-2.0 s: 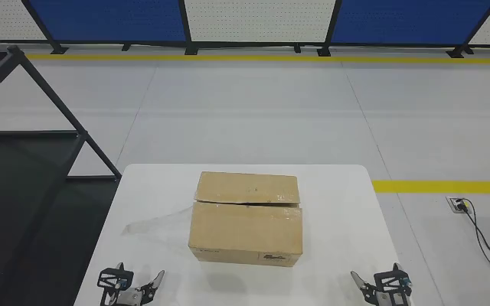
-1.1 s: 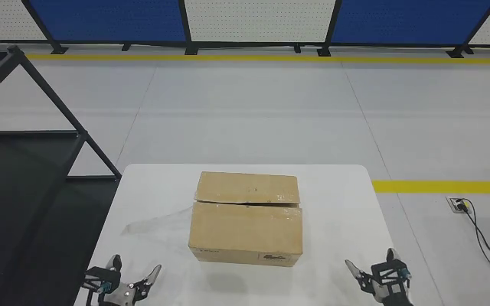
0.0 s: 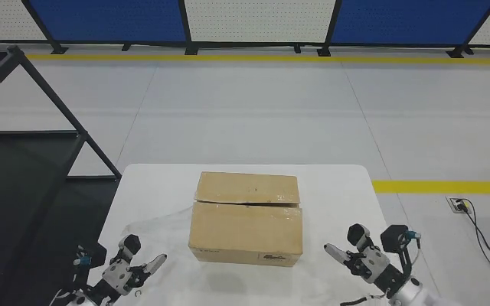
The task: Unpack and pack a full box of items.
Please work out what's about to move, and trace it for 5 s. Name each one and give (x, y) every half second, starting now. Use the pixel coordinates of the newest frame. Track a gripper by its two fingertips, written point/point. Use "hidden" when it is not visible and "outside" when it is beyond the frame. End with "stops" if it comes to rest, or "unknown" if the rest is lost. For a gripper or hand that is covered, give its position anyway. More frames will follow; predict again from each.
brown cardboard box: (247, 219) (247, 219) (247, 219) (247, 219) (247, 219) (246, 220) (245, 225) (245, 231) stops
robot's left gripper: (132, 237)/(166, 258) (154, 226)/(173, 243) (169, 223)/(179, 231) (179, 232)/(182, 237) (172, 225)/(169, 226) (172, 226)/(168, 229) (176, 228)/(167, 230) (189, 250)/(175, 257) (201, 263)/(196, 269) (202, 267)/(201, 273) (204, 268)/(207, 275)
robot's right gripper: (324, 248)/(353, 227) (331, 243)/(337, 225) (315, 235)/(320, 220) (312, 228)/(315, 219) (300, 223)/(301, 217) (317, 241)/(300, 227) (312, 292)/(295, 260) outside/(292, 276) outside/(291, 280) (328, 284)/(304, 253) (329, 280)/(306, 250)

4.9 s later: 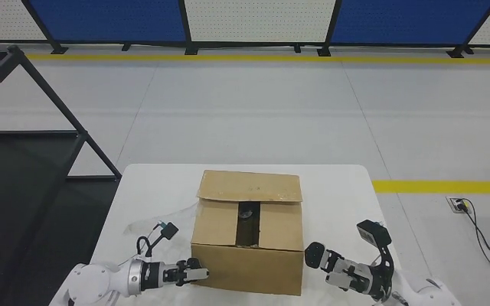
robot's left gripper: (203, 267)/(207, 274) (202, 274)/(202, 282) (179, 254)/(150, 265) (151, 232)/(118, 239) (152, 232)/(118, 238) (147, 231)/(113, 237) (135, 232)/(96, 239) (137, 232)/(98, 238) (134, 234)/(95, 240) stops
robot's right gripper: (329, 280)/(306, 250) (324, 274)/(304, 247) (328, 225)/(308, 223) (308, 203)/(300, 214) (304, 189)/(304, 209) (297, 181)/(294, 204) (300, 153)/(290, 178) (298, 152)/(289, 178) (291, 133)/(282, 162) (293, 129)/(284, 159) (291, 128)/(284, 160)

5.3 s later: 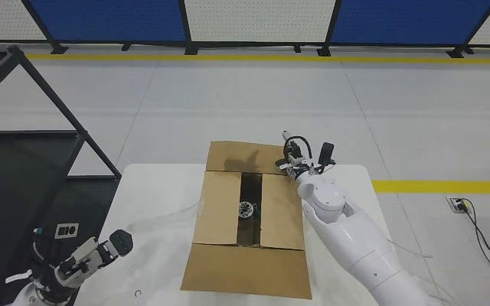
robot's left gripper: (131, 236)/(91, 241) (130, 237)/(91, 242) (130, 236)/(91, 241) (126, 230)/(86, 235) (124, 233)/(87, 241) (126, 233)/(99, 233) (127, 235)/(98, 235) (124, 234)/(95, 234) (121, 233)/(90, 232) (122, 232)/(93, 230) (128, 235)/(100, 232)
robot's right gripper: (285, 131)/(281, 163) (272, 138)/(274, 170) (273, 131)/(270, 163) (269, 141)/(261, 170) (270, 146)/(263, 175) (229, 191)/(245, 211) (223, 197)/(243, 215) (210, 183)/(223, 203) (200, 167)/(206, 194) (200, 171)/(202, 201) (180, 178)/(187, 208)

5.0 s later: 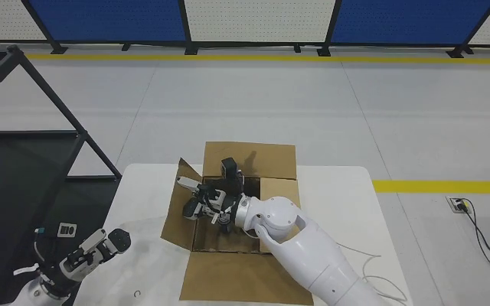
robot's left gripper: (128, 235)/(100, 232) (128, 231)/(95, 229) (146, 237)/(120, 230) (153, 238)/(136, 225) (160, 242)/(151, 227) (162, 242)/(154, 228) (147, 230)/(126, 223) (136, 222)/(106, 221) (104, 221)/(62, 219) stops
robot's right gripper: (180, 178)/(187, 208) (168, 188)/(178, 218) (166, 188)/(176, 219) (178, 175)/(182, 201) (203, 174)/(200, 197) (211, 176)/(206, 199) (219, 172)/(212, 196) (205, 183)/(202, 208) (164, 197)/(179, 221) (151, 204)/(177, 222) (151, 201)/(179, 217)

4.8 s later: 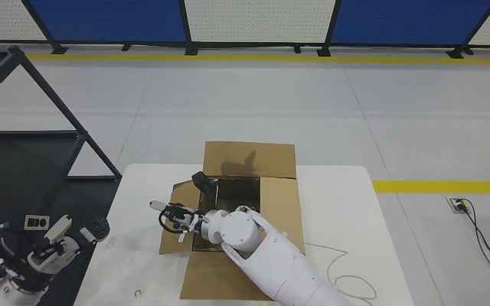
robot's left gripper: (106, 221)/(65, 219) (110, 225)/(69, 223) (124, 225)/(85, 226) (172, 224)/(158, 223) (230, 229)/(241, 231) (230, 230)/(241, 230) (248, 228)/(269, 223) (262, 220)/(287, 215) (281, 205)/(305, 202) (309, 203)/(340, 202) (314, 196)/(345, 194)
robot's right gripper: (152, 203)/(181, 220) (154, 191)/(177, 208) (192, 177)/(198, 196) (265, 176)/(251, 191) (336, 194)/(308, 204) (334, 192)/(310, 204) (359, 208)/(328, 218) (338, 233)/(317, 239) (319, 251)/(303, 245) (346, 255)/(320, 242) (336, 228)/(327, 231)

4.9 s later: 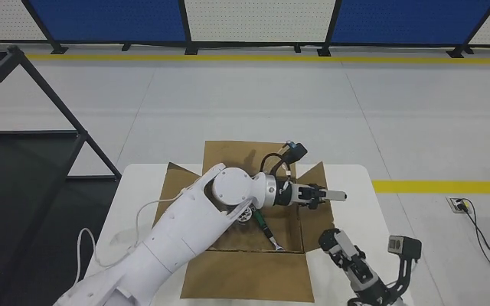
robot's left gripper: (315, 198)/(347, 196) (299, 184)/(322, 182) (267, 175)/(278, 171) (256, 167)/(264, 157) (215, 196)/(218, 190) (205, 196)/(208, 188) (170, 214)/(171, 199) (172, 221)/(170, 200) (180, 223)/(180, 202) (179, 222)/(179, 202) (164, 212)/(160, 196)
robot's right gripper: (338, 234)/(325, 233) (342, 214)/(336, 226) (347, 211)/(339, 225) (341, 212)/(334, 225) (346, 201)/(338, 222) (342, 202)/(336, 222) (339, 197)/(332, 219) (340, 197)/(334, 221) (330, 201)/(329, 227) (330, 202)/(329, 228) (325, 200)/(322, 220)

